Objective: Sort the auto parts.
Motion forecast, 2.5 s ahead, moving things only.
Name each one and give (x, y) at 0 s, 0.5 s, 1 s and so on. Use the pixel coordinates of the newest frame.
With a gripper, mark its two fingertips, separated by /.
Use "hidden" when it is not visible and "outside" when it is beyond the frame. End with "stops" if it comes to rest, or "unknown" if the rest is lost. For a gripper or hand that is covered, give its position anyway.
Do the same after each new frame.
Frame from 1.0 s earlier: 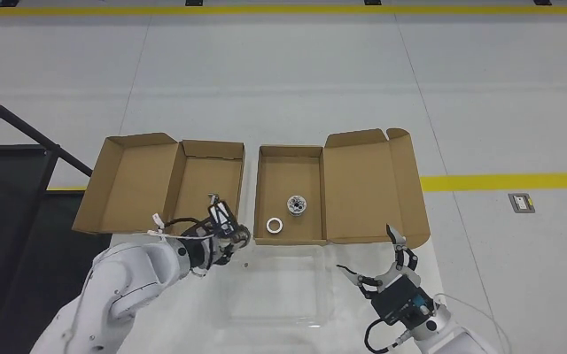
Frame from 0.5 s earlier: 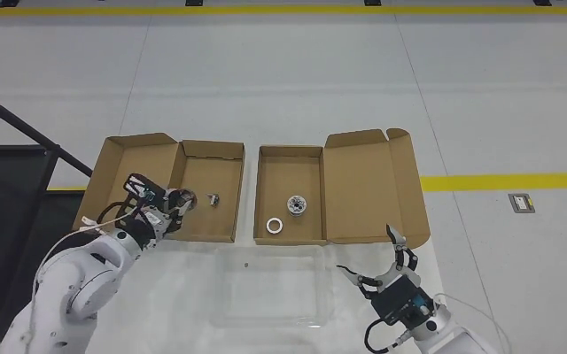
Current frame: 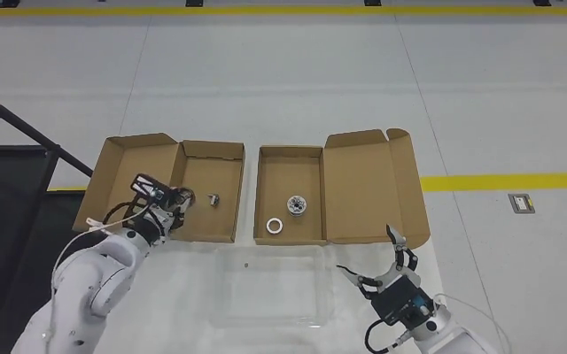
round metal flange: (183, 197) (190, 191) (194, 198) stops
robot's left gripper: (180, 191)/(188, 196) (186, 185)/(194, 188) (191, 193)/(198, 196) (189, 183)/(208, 191) (195, 170)/(214, 179) (185, 186)/(192, 219)

